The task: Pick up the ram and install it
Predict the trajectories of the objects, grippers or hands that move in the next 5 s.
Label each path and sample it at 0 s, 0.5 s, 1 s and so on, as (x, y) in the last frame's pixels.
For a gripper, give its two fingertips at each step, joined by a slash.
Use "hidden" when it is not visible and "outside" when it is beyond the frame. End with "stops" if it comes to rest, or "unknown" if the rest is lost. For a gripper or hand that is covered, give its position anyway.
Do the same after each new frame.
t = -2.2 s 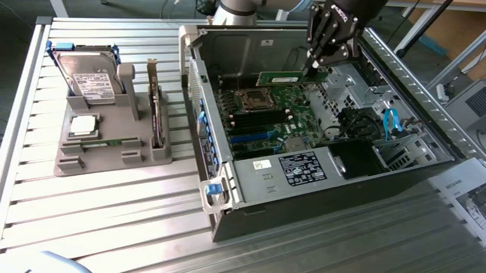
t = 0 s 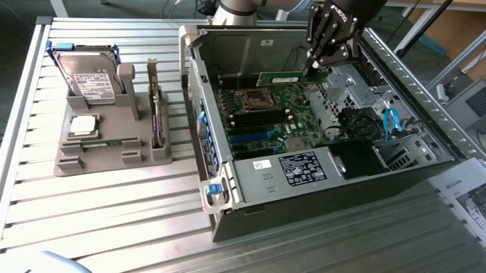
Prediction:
green RAM stick: (292, 78) (291, 76) (290, 75) (289, 73) (287, 71) (286, 69) stops
gripper: (307, 72)/(308, 72) (307, 72)/(308, 72) (306, 70)/(306, 70) (304, 67)/(304, 68) (302, 65)/(302, 65) (300, 63)/(301, 64) (299, 62)/(300, 63) stops

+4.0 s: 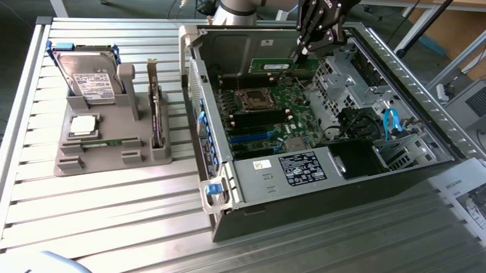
green RAM stick: (284, 65) (284, 66) (283, 66) (283, 67) (282, 68) (281, 71) (280, 74) (280, 76) (279, 78) (278, 79) (278, 82)
gripper: (298, 59)/(298, 60) (297, 59)/(298, 60) (297, 59)/(298, 60) (297, 60)/(297, 61) (296, 63)/(296, 63) (295, 65)/(295, 66) (294, 68)/(294, 68) (293, 70)/(293, 71) (292, 72)/(292, 73) (291, 74)/(291, 75) (290, 76)/(291, 77)

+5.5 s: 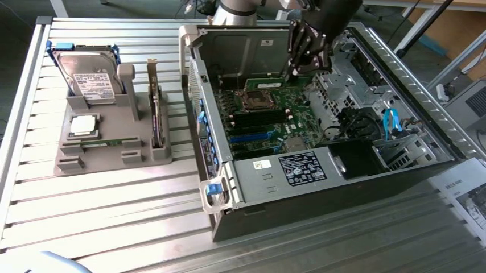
green RAM stick: (276, 83) (276, 85) (275, 87) (275, 88) (274, 90) (273, 91) (273, 93) (272, 94) (271, 96) stops
gripper: (289, 79)/(290, 79) (288, 81)/(289, 81) (288, 83)/(288, 83) (287, 83)/(288, 84) (287, 85)/(287, 86) (286, 87)/(286, 87) (285, 88)/(286, 89) (285, 90)/(285, 91) (284, 91)/(284, 92) stops

